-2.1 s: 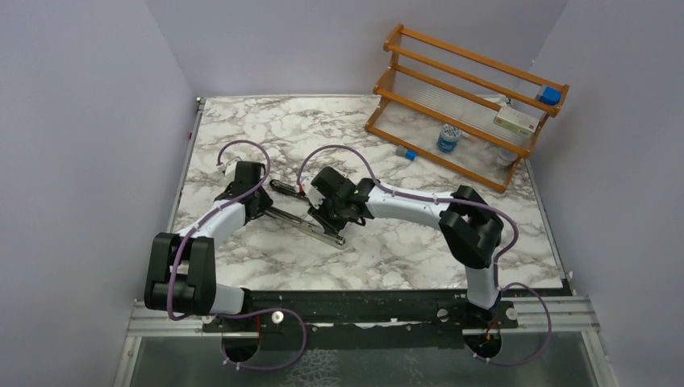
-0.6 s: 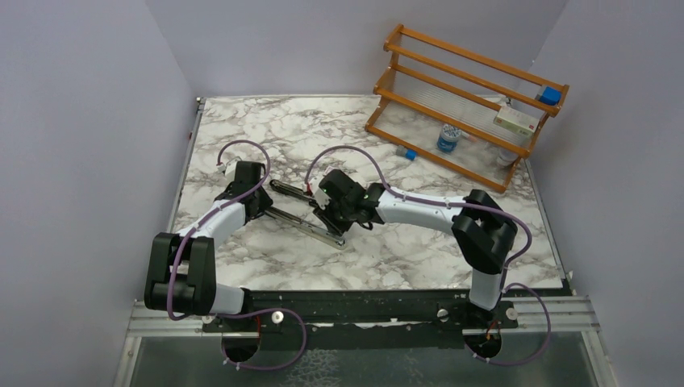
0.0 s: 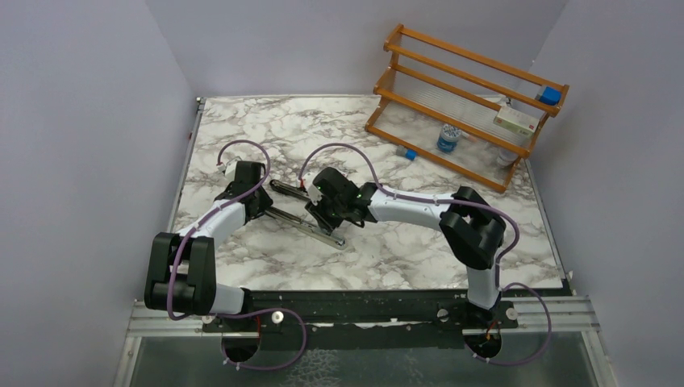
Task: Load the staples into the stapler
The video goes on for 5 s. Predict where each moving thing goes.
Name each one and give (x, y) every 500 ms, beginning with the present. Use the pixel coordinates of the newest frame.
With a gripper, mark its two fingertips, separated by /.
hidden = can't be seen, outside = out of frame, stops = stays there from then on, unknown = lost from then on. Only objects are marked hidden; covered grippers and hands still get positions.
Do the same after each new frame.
robot's left gripper: (258, 206)/(265, 202) (257, 206)/(265, 202) (258, 206)/(265, 202) (258, 206)/(265, 202) (258, 206)/(265, 202) (258, 206)/(265, 202) (258, 206)/(265, 202) (256, 205)/(265, 199) (252, 195)/(268, 186) stops
robot's right gripper: (320, 226)/(324, 219) (320, 227)/(325, 221) (326, 231)/(331, 224) (328, 227)/(333, 220) (321, 228)/(326, 222) (322, 233)/(327, 226) (330, 236)/(335, 229) (326, 217)/(331, 210) (334, 242)/(340, 228) (332, 246)/(337, 235) (328, 240)/(329, 236)

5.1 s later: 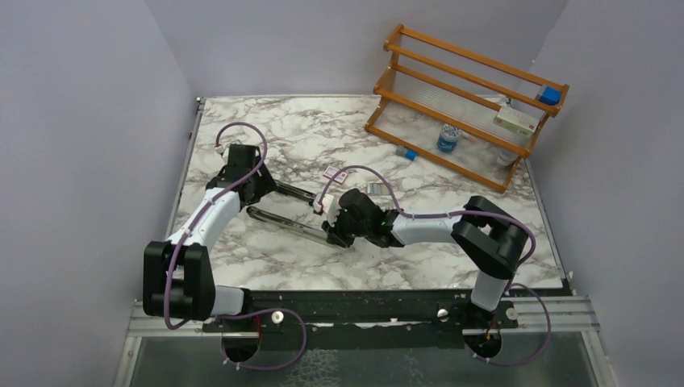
beige and black stapler: (294, 226) (296, 223) (297, 220) (297, 218) (297, 218) (295, 216) (286, 207) (289, 202) (294, 209) (300, 215) (302, 217)
robot's left gripper: (248, 198)/(270, 187) (237, 216)/(257, 197) (245, 211)/(260, 196) (247, 206)/(261, 190) (249, 207)/(262, 193) (253, 201)/(259, 194) (242, 179)/(248, 173) (264, 166)/(268, 161) (280, 194)/(280, 194) (273, 194)/(274, 194) (275, 199)/(276, 199)
robot's right gripper: (327, 239)/(329, 235) (328, 236)/(330, 233) (326, 235)/(328, 232) (326, 235)/(328, 231) (326, 235)/(328, 231) (326, 234)/(328, 231) (313, 226)/(315, 223) (302, 219)/(305, 216) (302, 215)/(304, 212) (309, 231)/(314, 221) (316, 229)/(323, 214)

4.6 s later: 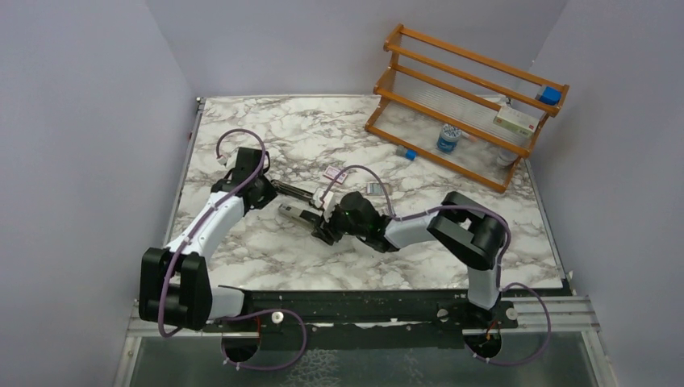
beige and black stapler: (302, 217) (302, 217) (299, 217) (290, 217) (284, 222) stops
robot's left gripper: (273, 196)/(274, 195) (275, 199)/(276, 198) (263, 186)/(266, 184) (253, 185)/(256, 183) (252, 196)/(258, 192) (252, 196)/(259, 192) (250, 195)/(258, 191) (246, 190)/(255, 184) (242, 187)/(254, 181) (265, 176)/(278, 171) (279, 179)/(291, 176)
robot's right gripper: (311, 234)/(316, 223) (316, 229)/(323, 214) (306, 225)/(311, 217) (298, 223)/(301, 217) (292, 228)/(295, 221) (290, 233)/(293, 227) (289, 232)/(292, 225) (287, 230)/(291, 223) (288, 222)/(297, 208) (367, 192)/(379, 186) (395, 204)/(400, 202)

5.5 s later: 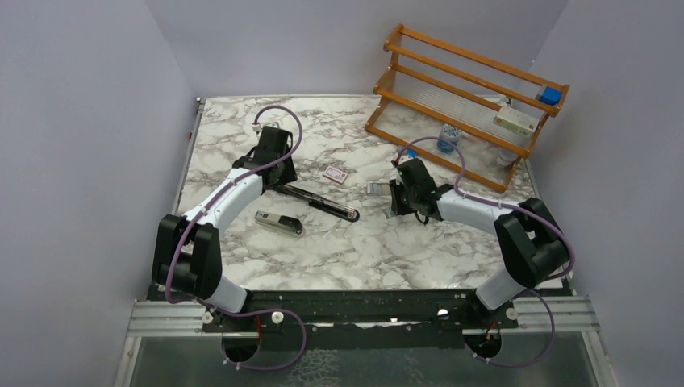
silver staple strip: (391, 212) (393, 212) (392, 207) (370, 180) (368, 164) (369, 161) (369, 161) (369, 161) hidden hidden hidden
robot's left gripper: (280, 179)/(291, 176) (280, 179)/(292, 176) (280, 171)/(297, 168) (309, 147)/(326, 146) (344, 148)/(356, 149) (360, 155)/(369, 155) (364, 155)/(370, 155) (365, 155)/(369, 154) (366, 155)/(368, 154) (361, 151)/(362, 151) (359, 192)/(361, 193)
robot's right gripper: (394, 207)/(398, 206) (394, 210)/(396, 209) (394, 203)/(394, 203) (372, 175)/(372, 175) (370, 163)/(370, 163) (370, 160)/(370, 160) (369, 158)/(369, 158) (369, 159)/(369, 159) (368, 159)/(369, 159) (377, 155)/(381, 153) (417, 140)/(429, 141)

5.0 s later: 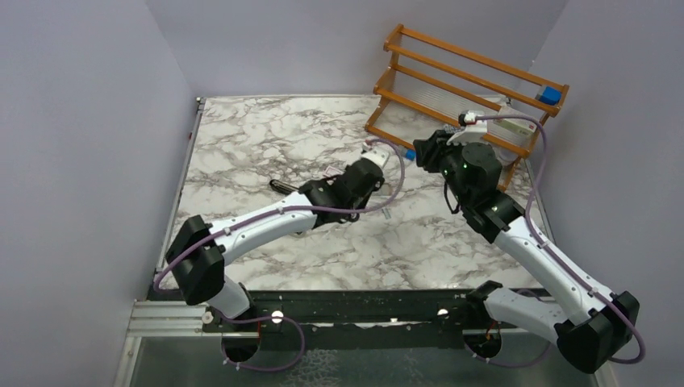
robot's left gripper: (359, 193)/(361, 194) (345, 231)/(346, 233) (352, 242)/(352, 243) (352, 247)/(352, 248) (353, 248)/(354, 251) (354, 247)/(356, 252) (357, 202)/(364, 207) (324, 194)/(331, 196) (317, 188)/(323, 189) (313, 189)/(320, 190) (311, 188)/(318, 189)
robot's right gripper: (417, 140)/(430, 140) (463, 115)/(478, 116) (448, 120)/(462, 120) (442, 123)/(456, 123) (438, 129)/(451, 128) (436, 128)/(449, 128) (431, 131)/(444, 131) (376, 194)/(384, 191) (354, 228)/(355, 217) (353, 254)/(348, 241) (351, 251)/(346, 239)

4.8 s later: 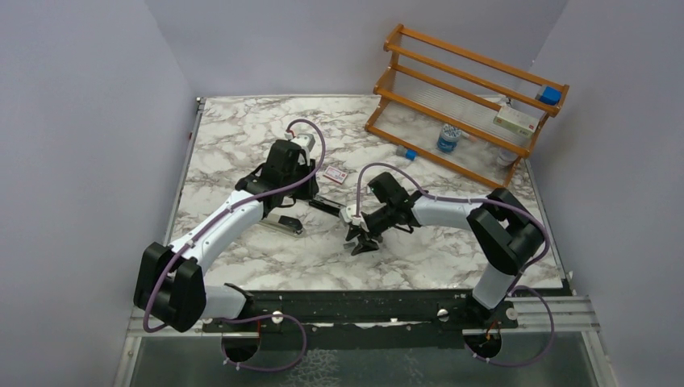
silver staple strip: (349, 246) (349, 246) (349, 246) (349, 246) (349, 246) (349, 246) (349, 246) (343, 239) (336, 233) (347, 204) (358, 176)
robot's left gripper: (312, 188)/(318, 189) (311, 187)/(318, 188) (306, 188)/(313, 189) (306, 188)/(312, 188) (306, 188)/(312, 188) (306, 188)/(312, 188) (305, 188)/(311, 188) (305, 187)/(311, 187) (290, 142)/(308, 141) (310, 114)/(330, 125) (335, 119)/(342, 149)
robot's right gripper: (351, 254)/(346, 241) (350, 248)/(346, 236) (354, 252)/(349, 240) (353, 248)/(350, 239) (352, 246)/(350, 241) (352, 248)/(350, 241) (351, 248)/(349, 243) (349, 249)/(348, 247) (337, 234)/(336, 231) (352, 158)/(353, 156) (367, 153)/(368, 150)

